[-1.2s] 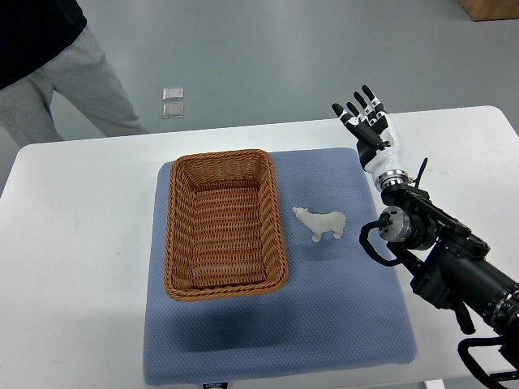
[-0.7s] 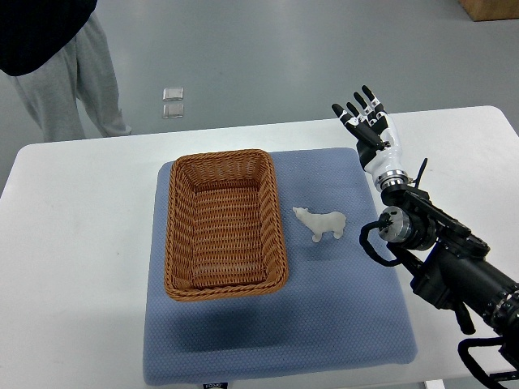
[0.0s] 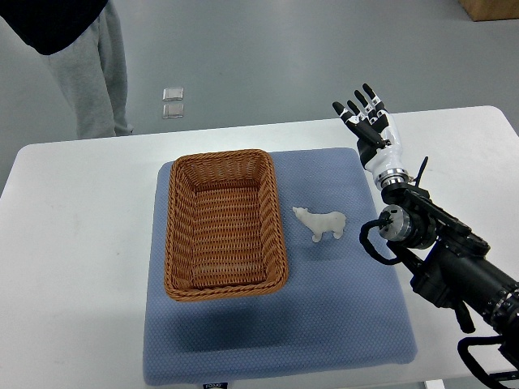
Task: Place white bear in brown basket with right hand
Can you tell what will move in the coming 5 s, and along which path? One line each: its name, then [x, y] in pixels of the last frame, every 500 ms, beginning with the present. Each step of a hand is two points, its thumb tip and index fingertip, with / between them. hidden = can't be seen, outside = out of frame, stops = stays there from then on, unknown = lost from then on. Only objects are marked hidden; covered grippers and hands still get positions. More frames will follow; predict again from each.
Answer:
white toy bear: [321, 223] [321, 223] [321, 223] [321, 223] [321, 223] [321, 223] [321, 223] [319, 223] [317, 223] [319, 209] [288, 161]
white and black robot hand: [335, 105]/[366, 86] [332, 104]/[363, 84] [318, 139]/[320, 95] [318, 176]/[290, 118] [354, 216]/[300, 180] [346, 238]/[294, 202] [344, 239]/[299, 202] [336, 235]/[303, 207] [329, 231]/[307, 212] [330, 216]/[310, 198] [300, 169]/[279, 149]

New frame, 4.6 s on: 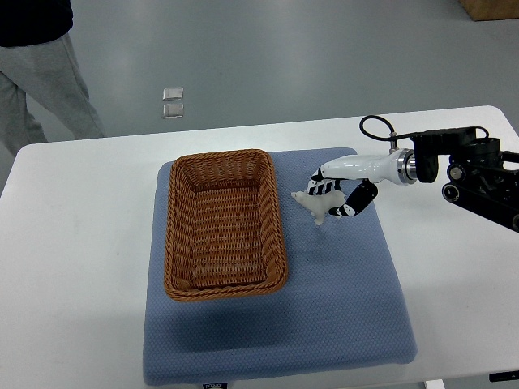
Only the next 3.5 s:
white toy bear: [319, 204] [280, 151] [189, 197] [228, 196] [230, 199] stops
white and black robot hand: [331, 211]/[311, 193] [293, 158]/[272, 139] [204, 204]/[179, 185] [240, 203]/[219, 185] [242, 211]/[211, 182] [245, 218]/[204, 179] [204, 150]/[183, 83] [291, 131]/[315, 90]

